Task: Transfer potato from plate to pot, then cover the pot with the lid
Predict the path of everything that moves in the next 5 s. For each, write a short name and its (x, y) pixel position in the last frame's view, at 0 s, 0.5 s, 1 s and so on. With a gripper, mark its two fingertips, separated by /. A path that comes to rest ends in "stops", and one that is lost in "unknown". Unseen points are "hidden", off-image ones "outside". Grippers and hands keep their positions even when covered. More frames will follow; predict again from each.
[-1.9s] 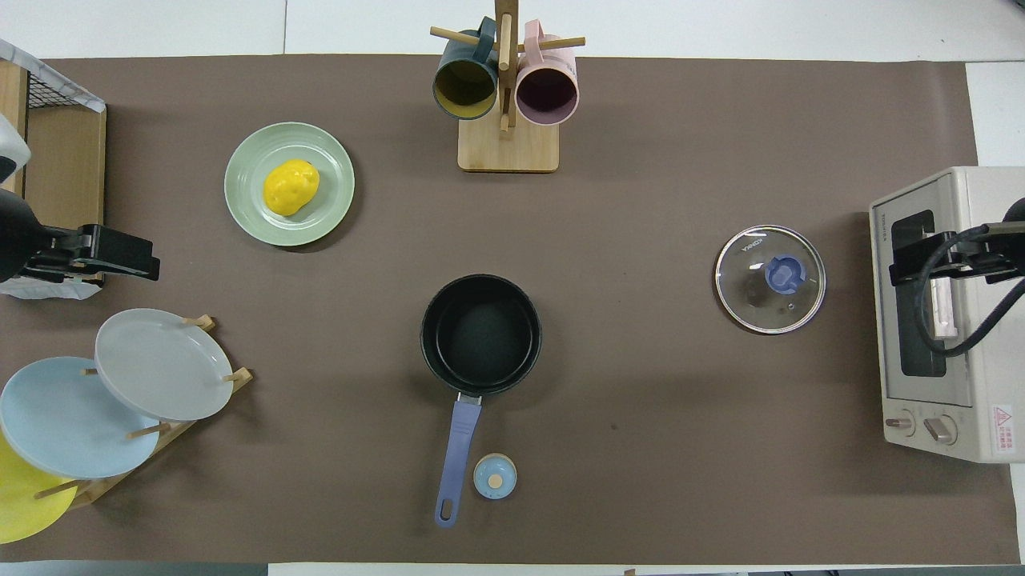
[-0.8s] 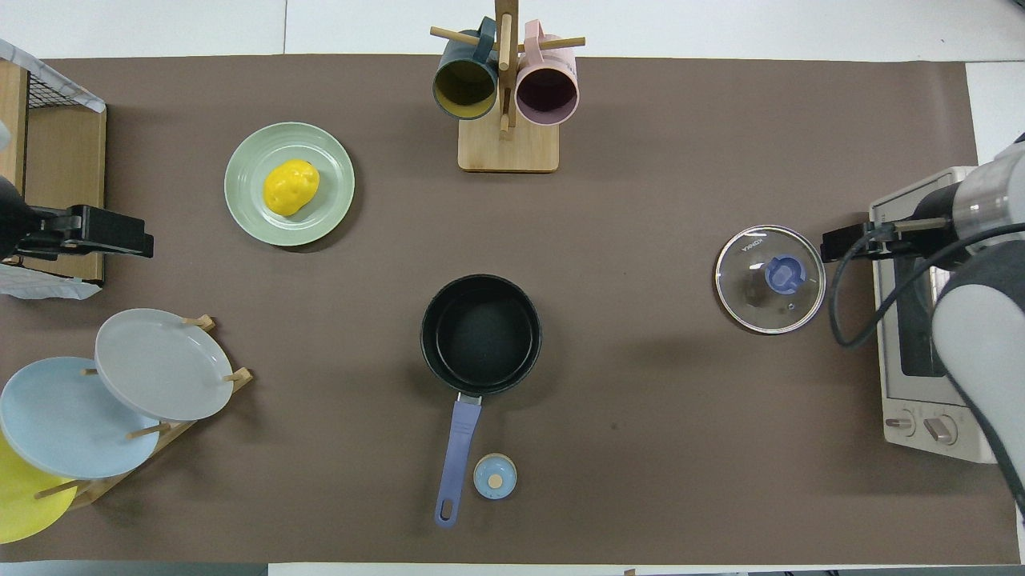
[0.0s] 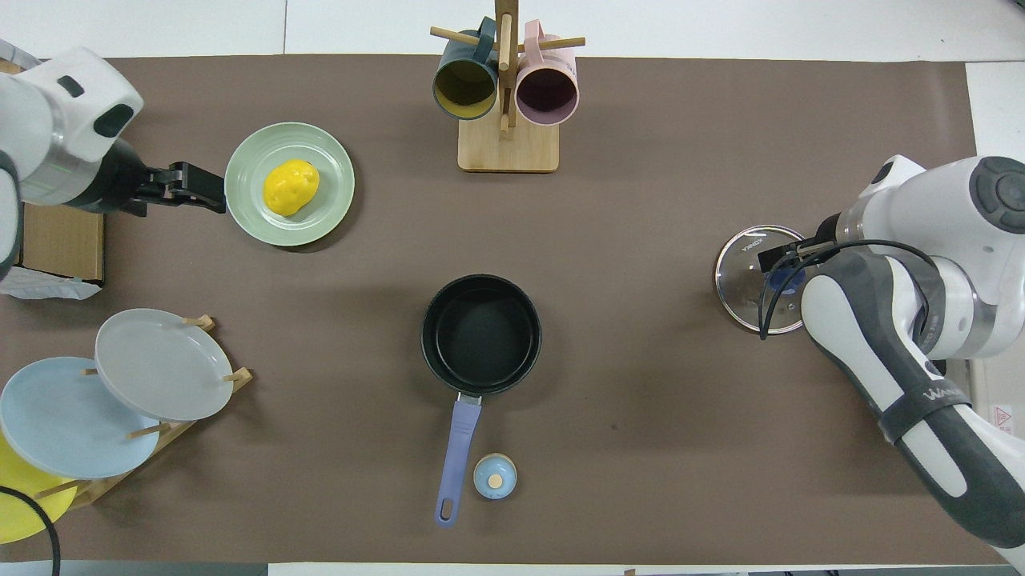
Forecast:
yellow potato: (290, 187) (290, 187) (290, 187) (290, 187) (290, 187) (290, 187) (279, 190) (309, 229) (428, 310) (482, 348) (486, 356)
glass lid with blue knob: (770, 278) (770, 278) (773, 279) (798, 282) (823, 285) (835, 300) (825, 309) stops
robot's left gripper: (236, 194)/(166, 198) (283, 177)/(224, 172) (287, 181)/(235, 157) (310, 186)/(263, 158) (311, 199)/(267, 165) (309, 194)/(279, 171) (292, 180)/(258, 163) (348, 225)/(298, 235) (470, 312)/(427, 326) (495, 333)/(455, 339) (505, 345)/(467, 350)
robot's right gripper: (814, 260)/(758, 272) (808, 265)/(754, 281) (802, 264)/(756, 278) (798, 269)/(762, 281) (853, 259)/(810, 274) (892, 279)/(842, 297) (863, 284)/(812, 300) stops

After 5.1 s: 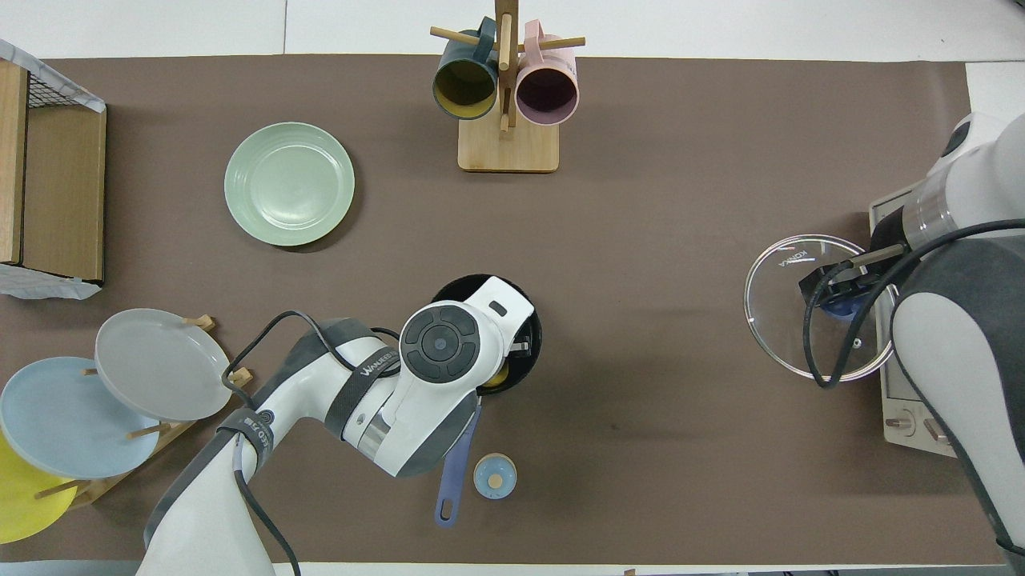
glass lid with blue knob: (820, 309) (813, 310) (782, 293) (553, 300) hidden (477, 334) (481, 333) (481, 333) hidden hidden (481, 333)
robot's left gripper: (504, 346)/(466, 350) (507, 346)/(460, 351) (441, 277)/(370, 287) (225, 222)/(144, 227) (174, 237)/(88, 240) (165, 262)/(77, 264) (144, 266)/(52, 267) (141, 264)/(49, 265) (130, 263)/(38, 266) stops
robot's right gripper: (861, 283)/(809, 297) (853, 284)/(801, 298) (822, 271)/(769, 284) (596, 292)/(543, 292) (479, 327)/(433, 328) (491, 338)/(447, 339) (502, 343)/(457, 344) (502, 334)/(458, 336) stops

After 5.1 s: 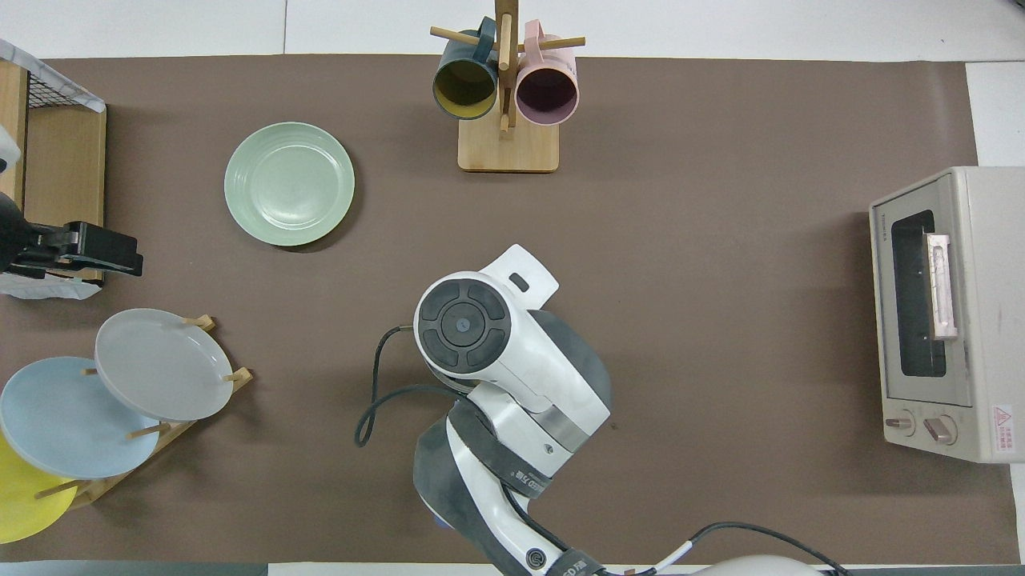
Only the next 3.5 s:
robot's right gripper: (516, 325)/(456, 325) (546, 301)/(474, 297) (739, 251)/(652, 249) (911, 284)/(811, 288) (968, 261)/(872, 267) (977, 263)/(881, 267) (996, 257)/(901, 258) (1019, 259)/(923, 257)

